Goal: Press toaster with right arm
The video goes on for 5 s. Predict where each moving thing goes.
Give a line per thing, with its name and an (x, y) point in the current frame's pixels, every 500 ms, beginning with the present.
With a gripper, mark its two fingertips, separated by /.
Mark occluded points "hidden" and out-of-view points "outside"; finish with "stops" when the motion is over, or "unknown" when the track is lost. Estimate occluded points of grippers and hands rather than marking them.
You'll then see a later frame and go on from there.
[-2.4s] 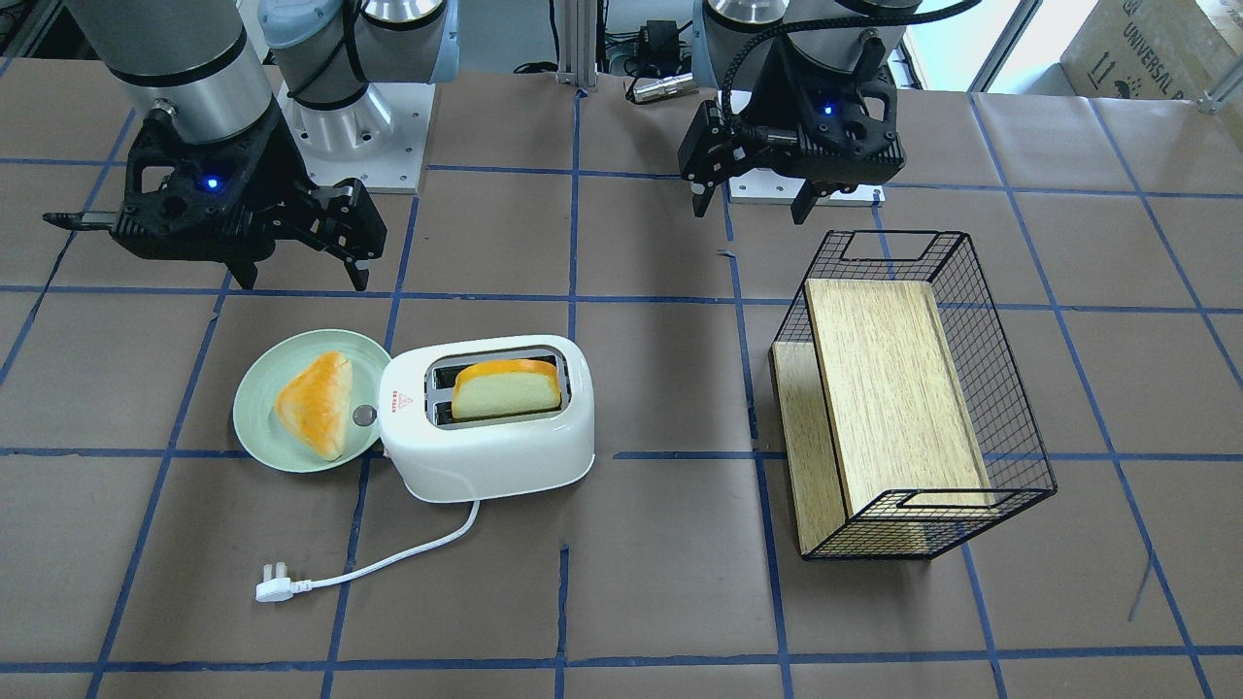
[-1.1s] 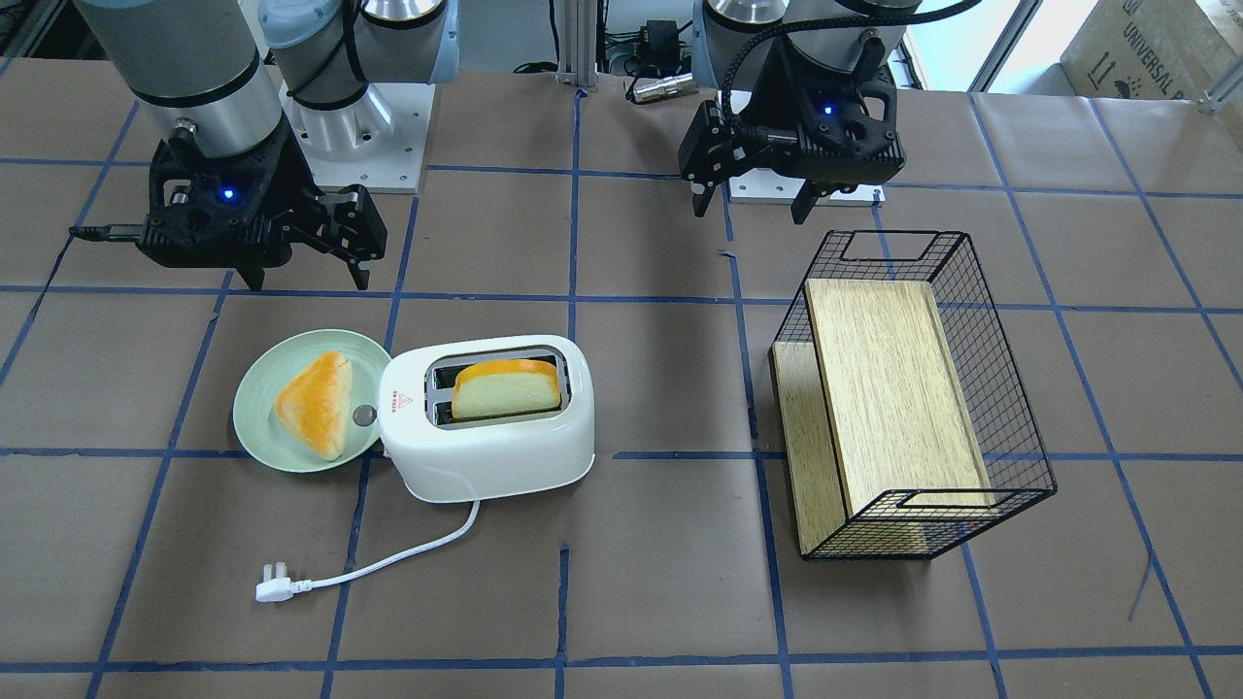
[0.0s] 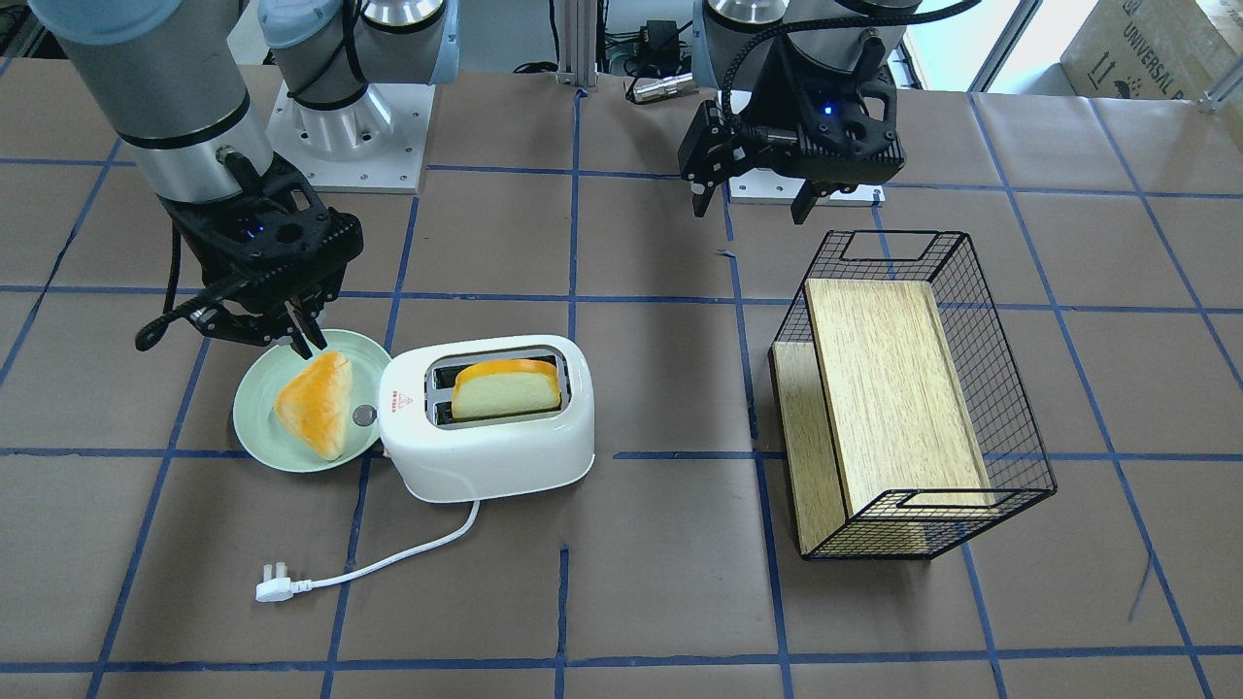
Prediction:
left gripper: (307, 355)/(322, 348) (323, 381)/(335, 373) (338, 407)/(347, 399) (351, 427)/(356, 419) (354, 432)/(360, 424) (358, 437)/(364, 429) (362, 445)/(368, 438) (366, 456)/(371, 448) (366, 461)/(372, 453) (359, 451)/(366, 444) (352, 442)/(359, 434)

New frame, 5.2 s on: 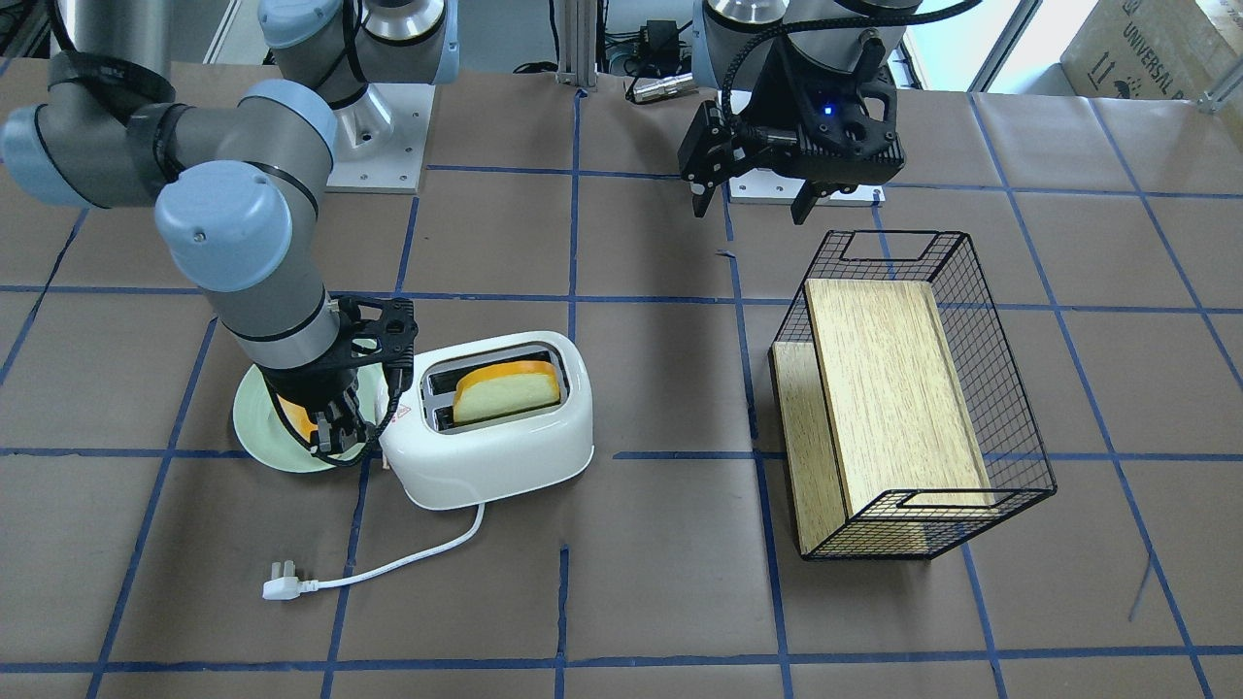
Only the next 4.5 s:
left gripper: (350, 439)/(357, 431) (334, 399)/(344, 389) (318, 360)/(331, 348) (293, 326)/(319, 311) (274, 320)/(325, 307) (254, 315)/(331, 303) (236, 311)/(338, 300) (220, 311)/(345, 297) stops

